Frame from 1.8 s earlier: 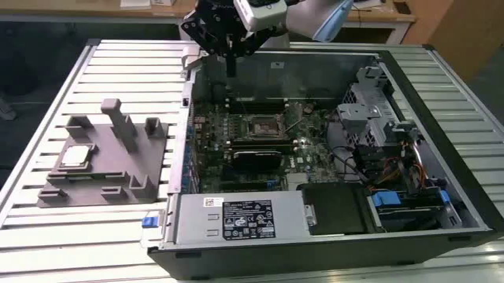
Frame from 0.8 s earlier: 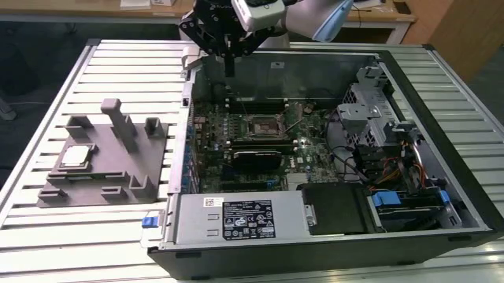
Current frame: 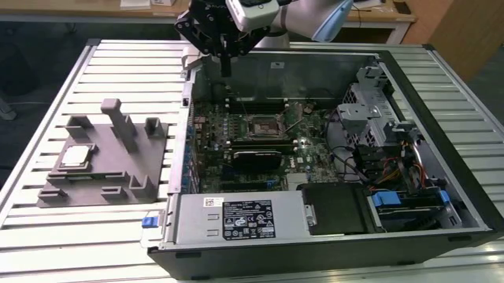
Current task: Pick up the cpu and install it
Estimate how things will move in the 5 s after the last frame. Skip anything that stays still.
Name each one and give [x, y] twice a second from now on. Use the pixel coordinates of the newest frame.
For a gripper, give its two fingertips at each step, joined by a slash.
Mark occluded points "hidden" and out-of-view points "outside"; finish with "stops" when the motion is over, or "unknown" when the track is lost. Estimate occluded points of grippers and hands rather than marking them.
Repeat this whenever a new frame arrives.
gripper: [229, 88]/[228, 88] [226, 88]/[226, 88] [224, 88]/[224, 88] [222, 88]/[222, 88] [220, 88]/[220, 88] [218, 88]/[218, 88] [216, 89]/[215, 89] [213, 89]/[213, 89] [210, 89]/[210, 89] [207, 89]/[207, 89] [203, 89]/[203, 89]

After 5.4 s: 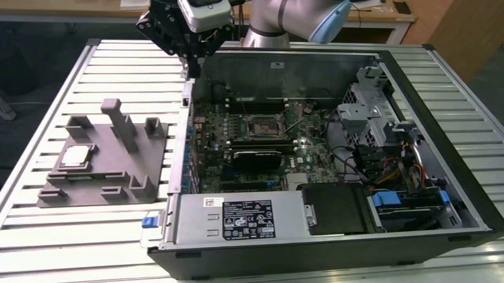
gripper: [200, 90]/[199, 90] [196, 90]/[196, 90] [193, 90]/[193, 90] [190, 90]/[189, 90] [186, 90]/[185, 90] [183, 90]/[183, 90] [181, 90]/[180, 90] [178, 91]/[177, 91] [175, 91]/[175, 91] [172, 91]/[172, 91] [169, 91]/[168, 91]

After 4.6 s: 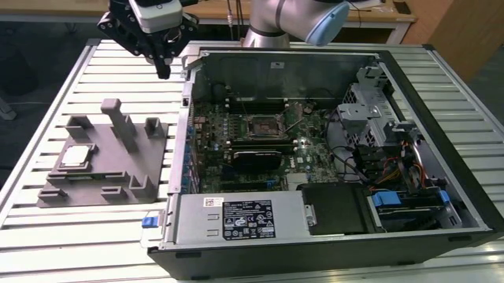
gripper: [172, 91]/[171, 91] [168, 91]/[168, 91] [163, 92]/[163, 92] [159, 92]/[159, 92] [155, 93]/[155, 93] [151, 94]/[150, 94] [146, 94]/[146, 94] [142, 95]/[142, 95] [137, 96]/[137, 96] [132, 96]/[132, 96] [127, 97]/[127, 97]

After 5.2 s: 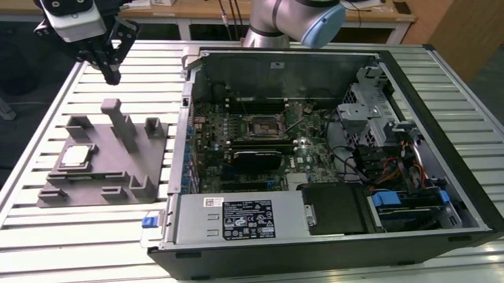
gripper: [125, 97]/[125, 97] [120, 98]/[120, 98] [116, 99]/[115, 99] [112, 100]/[111, 100] [108, 101]/[107, 101] [104, 101]/[103, 101] [100, 103]/[100, 103] [98, 105]/[98, 105] [97, 107]/[96, 107] [94, 109]/[94, 109] [93, 111]/[92, 111]

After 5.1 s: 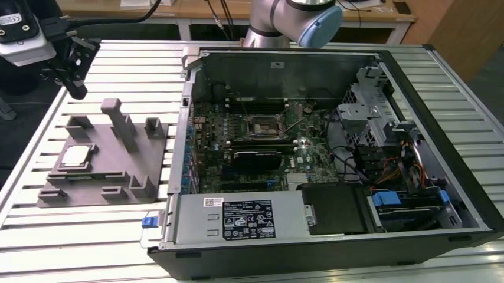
gripper: [92, 111]/[92, 111] [91, 113]/[91, 113] [90, 116]/[90, 116] [89, 118]/[89, 118] [88, 120]/[87, 120] [86, 123]/[86, 123] stops

